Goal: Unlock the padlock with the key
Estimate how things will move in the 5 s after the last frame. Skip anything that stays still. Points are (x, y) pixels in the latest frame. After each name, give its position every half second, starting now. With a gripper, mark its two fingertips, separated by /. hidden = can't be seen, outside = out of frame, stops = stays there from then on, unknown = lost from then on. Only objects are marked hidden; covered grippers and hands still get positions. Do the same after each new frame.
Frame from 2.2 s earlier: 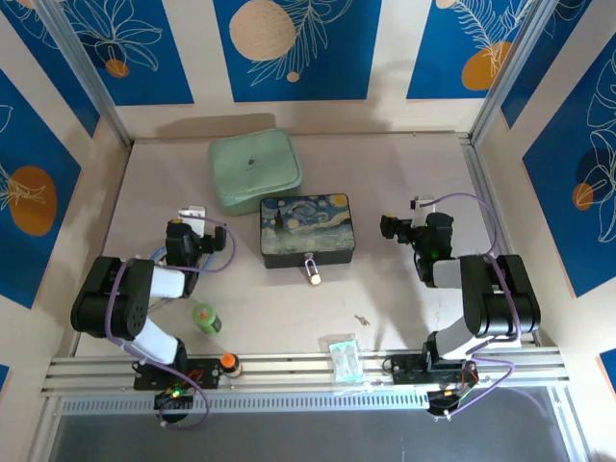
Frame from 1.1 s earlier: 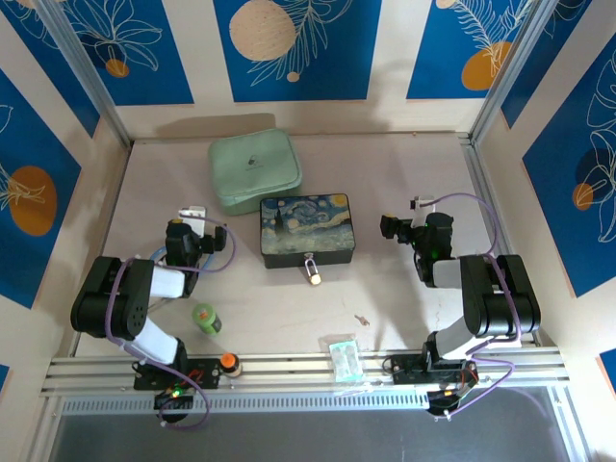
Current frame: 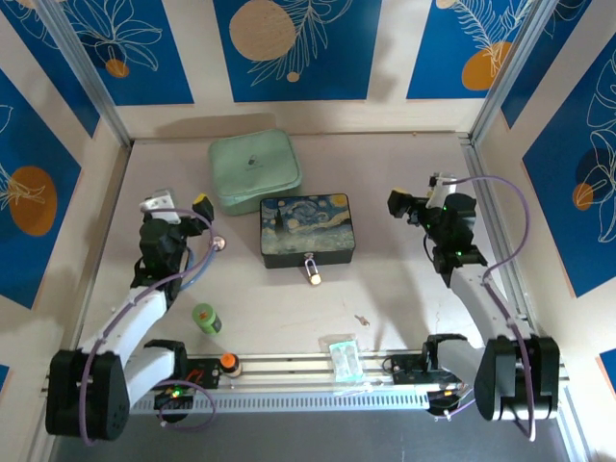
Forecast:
robot's left gripper: (166, 205)/(200, 197) (212, 227)/(237, 214) (268, 261)/(300, 259) (292, 275)/(324, 276) stops
robot's right gripper: (397, 192)/(429, 195) (376, 227)/(402, 234) (356, 288)/(374, 289) (362, 323)/(376, 324) (354, 325)/(366, 326) (363, 322)/(375, 323) (364, 317)/(372, 318) (361, 322)/(369, 322) (361, 322)/(369, 323) (364, 323)/(372, 323) (364, 323)/(366, 323)

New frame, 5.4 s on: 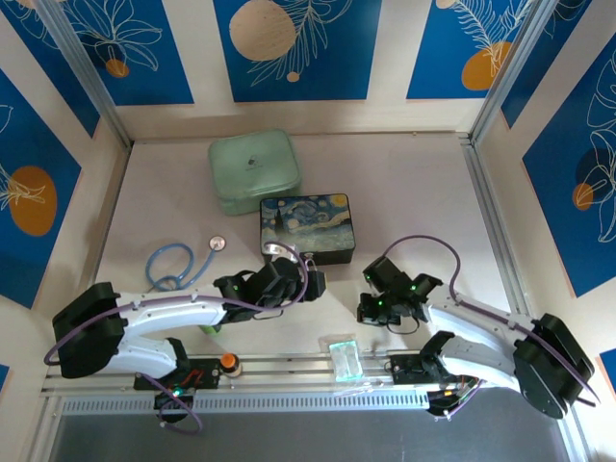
small metal key: hidden (347, 304) (334, 294) (334, 288) (332, 287) (331, 284) (328, 277) (321, 266) (315, 257) stops
robot's left gripper: (292, 278)/(320, 278) (321, 276)/(335, 279) (334, 272)/(342, 276) (329, 269)/(338, 272) (324, 269)/(333, 271) (329, 270)/(333, 271) (327, 270)/(327, 270) (312, 249)/(312, 249) stops
robot's right gripper: (362, 318)/(362, 318) (351, 308)/(351, 308) (335, 289)/(335, 289) (336, 284)/(336, 284) (336, 286)/(336, 286) (335, 279)/(335, 279) (334, 277)/(339, 277) (328, 261)/(336, 259) (317, 256)/(321, 254) (313, 260)/(315, 259) (313, 260)/(314, 259)

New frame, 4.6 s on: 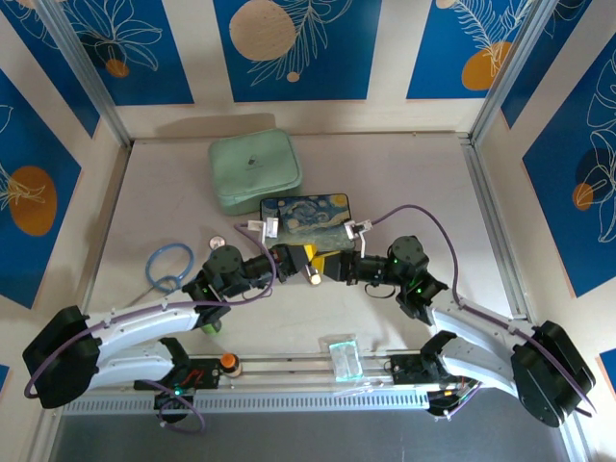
small metal key: (314, 257) (314, 257) (316, 258) (334, 266) (338, 271) (340, 275) (340, 284) (337, 287) (332, 287) (326, 288) (324, 284)
robot's left gripper: (314, 247)/(314, 247) (314, 247)/(314, 247) (290, 251)/(311, 249) (287, 272)/(309, 270) (303, 275)/(320, 274) (312, 274)/(318, 274) (317, 276)/(321, 276) (318, 277)/(321, 276) (318, 274)/(320, 273) (318, 272)/(320, 271) (319, 269)/(321, 268)
robot's right gripper: (313, 260)/(314, 259) (313, 260)/(314, 260) (321, 263)/(321, 263) (338, 273)/(338, 273) (342, 276)/(342, 276) (344, 281)/(344, 281) (341, 292)/(341, 293) (336, 294)/(337, 294) (332, 293)/(332, 293) (328, 292)/(328, 292) (326, 288)/(326, 288)

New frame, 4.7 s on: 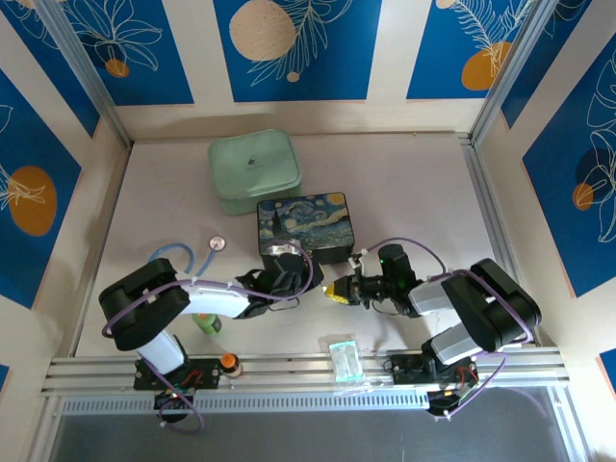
small metal key: (324, 288) (324, 282) (326, 281) (326, 282) (326, 283) (329, 282) (331, 280) (333, 278) (335, 276) (337, 277) (337, 282)
Starry Night tin box: (305, 230) (303, 226) (304, 226) (304, 225) (304, 225) (306, 225) (310, 225) (314, 223) (316, 222) (319, 224) (323, 229)
robot's left gripper: (318, 271)/(321, 270) (319, 268)/(322, 266) (320, 268)/(322, 266) (320, 267)/(322, 266) (320, 268)/(322, 266) (322, 269)/(324, 267) (326, 268)/(328, 266) (329, 266)/(331, 265) (333, 264)/(335, 262) (334, 265)/(336, 263) (335, 273)/(337, 272)
robot's right gripper: (327, 292)/(327, 292) (328, 285)/(328, 285) (329, 284)/(329, 284) (329, 284)/(329, 284) (329, 283)/(329, 283) (330, 282)/(330, 283) (333, 281)/(333, 281) (335, 278)/(335, 278) (337, 273)/(337, 273) (338, 271)/(338, 273) (344, 269)/(347, 276)

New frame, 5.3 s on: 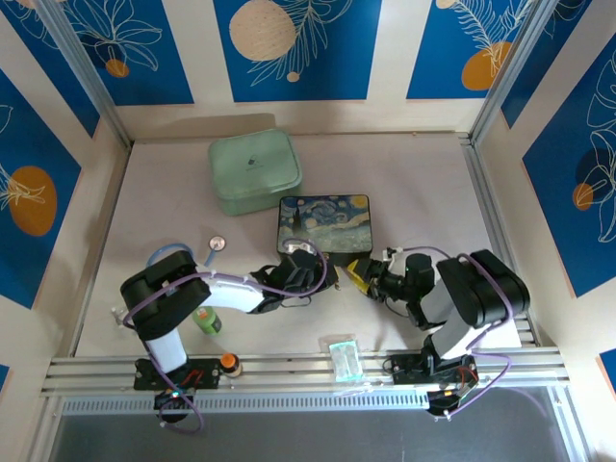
robot's right gripper: (350, 266)/(353, 275) (366, 262)/(374, 267) (343, 294)/(346, 294) (337, 287)/(339, 287) (338, 288)/(354, 287) (336, 282)/(344, 283) (331, 284)/(337, 284) (330, 286)/(338, 283) (332, 288)/(340, 285) (334, 280)/(340, 278) (333, 280)/(339, 281)

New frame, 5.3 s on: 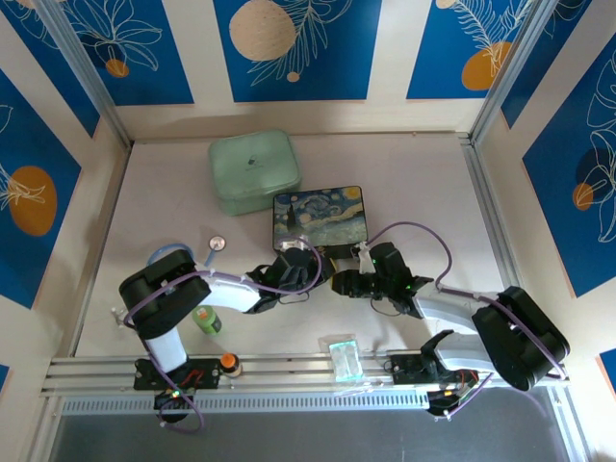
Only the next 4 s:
robot's right gripper: (334, 281)/(341, 281) (336, 280)/(347, 281) (339, 279)/(350, 280) (346, 282)/(360, 284) (337, 291)/(349, 287) (334, 289)/(343, 284) (332, 284)/(336, 282) stops

